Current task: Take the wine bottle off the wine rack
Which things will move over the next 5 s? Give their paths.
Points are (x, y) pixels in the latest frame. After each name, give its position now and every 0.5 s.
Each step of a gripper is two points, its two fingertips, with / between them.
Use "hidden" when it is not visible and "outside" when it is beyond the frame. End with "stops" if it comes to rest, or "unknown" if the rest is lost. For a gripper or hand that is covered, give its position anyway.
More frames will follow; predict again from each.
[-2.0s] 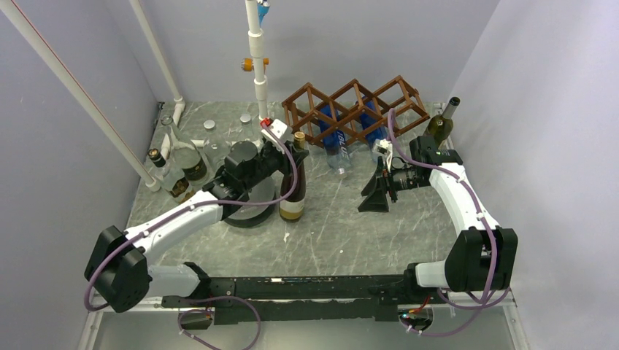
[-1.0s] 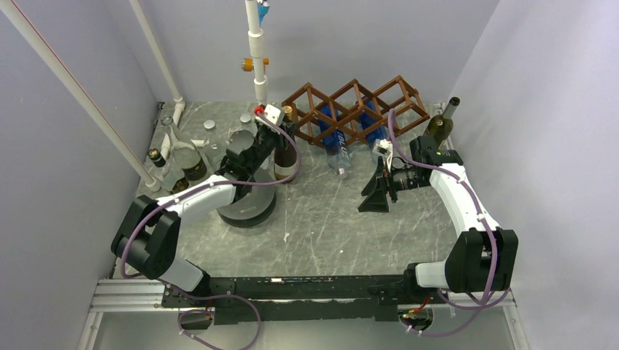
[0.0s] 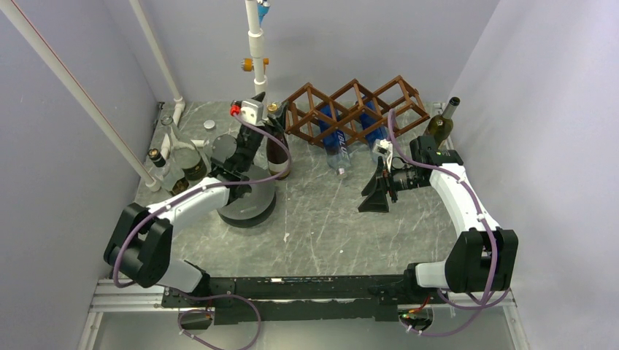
robot's left gripper: (265, 93)/(287, 101) (254, 94)/(284, 105) (265, 112)/(290, 129) (271, 135)/(291, 158) (273, 150)/(291, 173) (270, 150)/(289, 171) (267, 151)/(287, 170) stops
robot's right gripper: (359, 208)/(362, 193) (359, 208)/(362, 193) (363, 206)/(367, 189) (371, 198)/(380, 180) (374, 182)/(387, 161) (376, 170)/(392, 152) (378, 156)/(398, 141) (375, 151)/(399, 140) (369, 155)/(392, 148) (367, 154)/(391, 146) (369, 150)/(392, 139)

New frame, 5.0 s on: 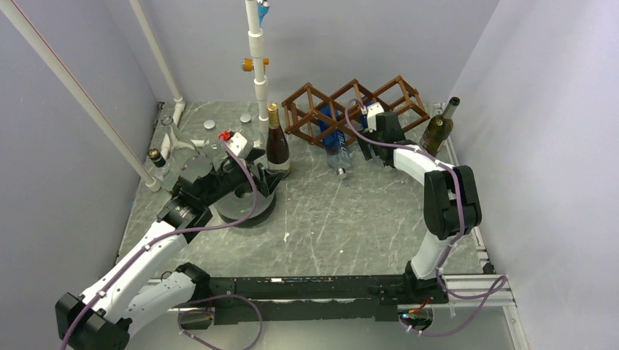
blue square bottle: (374, 133) (374, 133) (374, 133) (375, 136) (379, 147) (385, 156) (389, 160) (389, 161) (390, 161) (389, 162) (384, 171)
robot's left gripper: (265, 151)/(286, 170) (265, 151)/(286, 170) (265, 151)/(286, 170) (265, 151)/(286, 170) (266, 152)/(287, 171) (270, 153)/(289, 173) (280, 156)/(295, 179) (282, 158)/(297, 181) (283, 158)/(297, 182) (285, 159)/(298, 183) (287, 161)/(300, 185)
robot's right gripper: (369, 150)/(393, 139) (368, 157)/(390, 145) (373, 158)/(391, 148) (378, 161)/(395, 151) (383, 171)/(400, 162) (387, 178)/(405, 169) (391, 184)/(409, 176) (392, 186)/(410, 178) (393, 188)/(411, 180) (394, 190)/(412, 181) (391, 197)/(408, 188)

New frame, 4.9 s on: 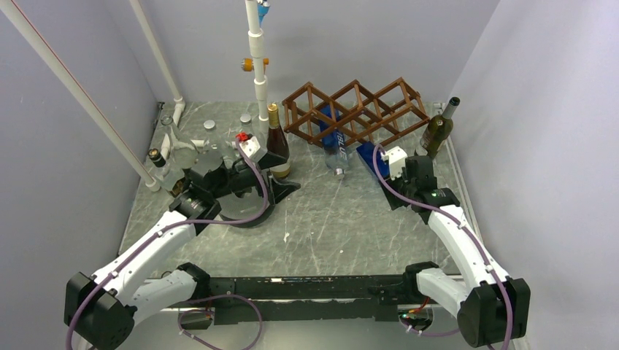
blue square bottle: (384, 171) (382, 174) (376, 185) (373, 195) (370, 203) (365, 207) (360, 208) (349, 215) (335, 225) (331, 216) (333, 213)
robot's left gripper: (287, 161)/(300, 185) (303, 178)/(311, 207) (328, 199)/(329, 232) (349, 195)/(349, 226) (361, 191)/(362, 222) (366, 194)/(369, 224) (370, 197)/(373, 222) (369, 200)/(371, 221) (347, 211)/(353, 229) (337, 202)/(346, 219) (336, 200)/(347, 216)
robot's right gripper: (391, 197)/(408, 188) (394, 203)/(410, 191) (397, 210)/(408, 193) (403, 214)/(410, 196) (399, 220)/(404, 200) (394, 218)/(397, 197) (390, 218)/(392, 197) (387, 218)/(389, 197) (369, 207)/(377, 176) (369, 187)/(382, 175) (371, 181)/(380, 178)

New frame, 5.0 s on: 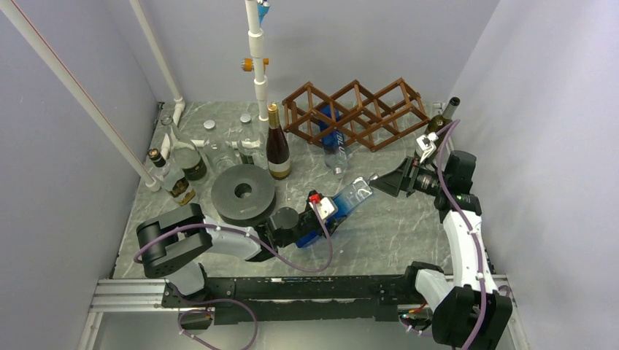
blue square bottle: (334, 213) (336, 211) (338, 210) (339, 210) (345, 208) (364, 200) (388, 189) (408, 177) (428, 166) (439, 157) (440, 157)
robot's left gripper: (336, 199)/(347, 216) (337, 198)/(348, 215) (342, 195)/(354, 212) (342, 195)/(354, 212) (345, 189)/(362, 211) (339, 186)/(358, 211) (317, 195)/(337, 218) (305, 197)/(326, 218) stops
robot's right gripper: (371, 181)/(380, 179) (365, 182)/(373, 182) (354, 188)/(362, 186) (354, 189)/(360, 187) (359, 189)/(365, 185) (374, 181)/(382, 176) (393, 174)/(405, 166) (412, 158)/(428, 153) (429, 145)/(446, 142) (441, 136)/(459, 135) (441, 135)/(459, 133)

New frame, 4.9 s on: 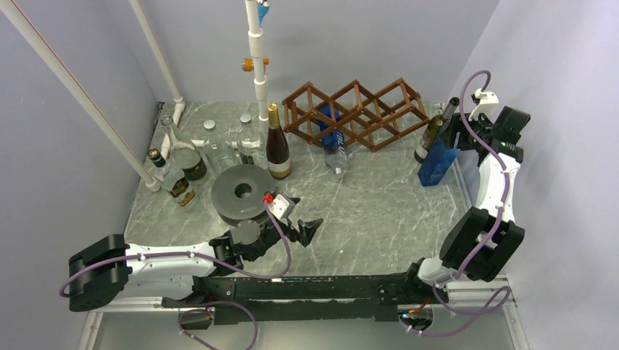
robot's left gripper: (301, 199)/(322, 219) (301, 199)/(322, 219) (301, 200)/(322, 219) (301, 200)/(322, 219) (304, 202)/(324, 220) (307, 203)/(326, 220) (311, 202)/(330, 216) (320, 190)/(340, 196) (316, 182)/(340, 185) (311, 175)/(335, 174) (316, 171)/(340, 165)
robot's right gripper: (441, 135)/(459, 133) (441, 135)/(459, 133) (442, 128)/(467, 125) (447, 121)/(477, 116) (444, 127)/(477, 119) (409, 159)/(431, 145) (395, 180)/(410, 168) (392, 183)/(406, 170) stops

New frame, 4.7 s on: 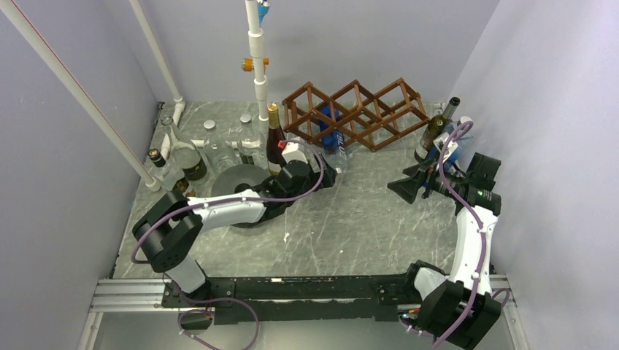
blue square bottle with white lettering: (334, 138) (334, 138) (334, 138) (334, 138) (333, 138) (333, 142) (331, 160) (325, 180) (324, 188) (332, 203) (342, 216)
robot's left gripper: (312, 176)/(335, 172) (317, 170)/(341, 162) (317, 163)/(339, 155) (322, 160)/(342, 152) (323, 156)/(341, 148) (327, 157)/(340, 151) (324, 179)/(338, 175) (316, 199)/(330, 196) (312, 206)/(326, 204) (313, 218)/(325, 222) (319, 224)/(328, 228)
robot's right gripper: (389, 183)/(403, 170) (387, 184)/(402, 171) (386, 184)/(401, 171) (384, 185)/(399, 171) (383, 186)/(398, 172) (383, 186)/(398, 172) (383, 186)/(398, 172) (383, 186)/(398, 172) (383, 186)/(398, 171) (378, 189)/(392, 172) (369, 221)/(373, 191)

